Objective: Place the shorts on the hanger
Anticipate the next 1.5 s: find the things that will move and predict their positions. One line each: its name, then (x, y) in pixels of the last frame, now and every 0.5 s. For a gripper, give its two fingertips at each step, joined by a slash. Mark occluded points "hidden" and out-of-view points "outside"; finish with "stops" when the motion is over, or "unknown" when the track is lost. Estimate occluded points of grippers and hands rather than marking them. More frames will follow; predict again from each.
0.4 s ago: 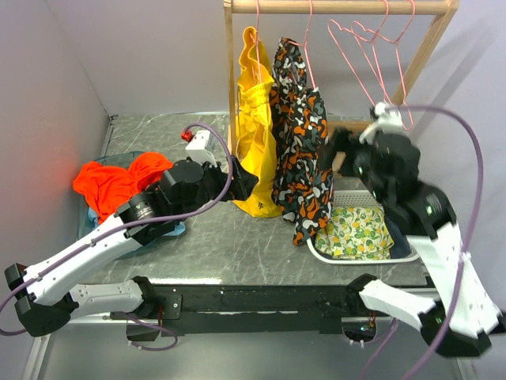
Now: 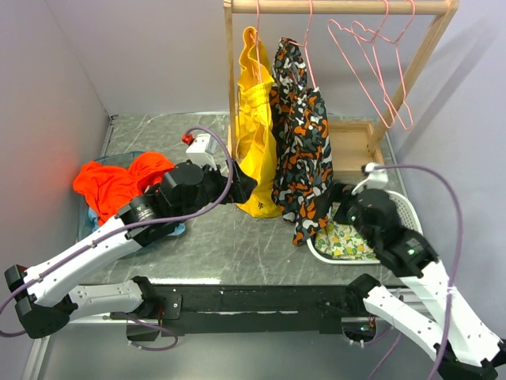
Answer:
orange camouflage shorts: (301, 146) (300, 145) (291, 140) (297, 136)
robot's left gripper: (230, 179)/(256, 181) (225, 179)/(252, 179) (218, 177)/(245, 176) (217, 183)/(243, 183)
robot's right gripper: (313, 197)/(341, 201) (303, 200)/(308, 201) (272, 157)/(272, 157) (271, 188)/(292, 188)

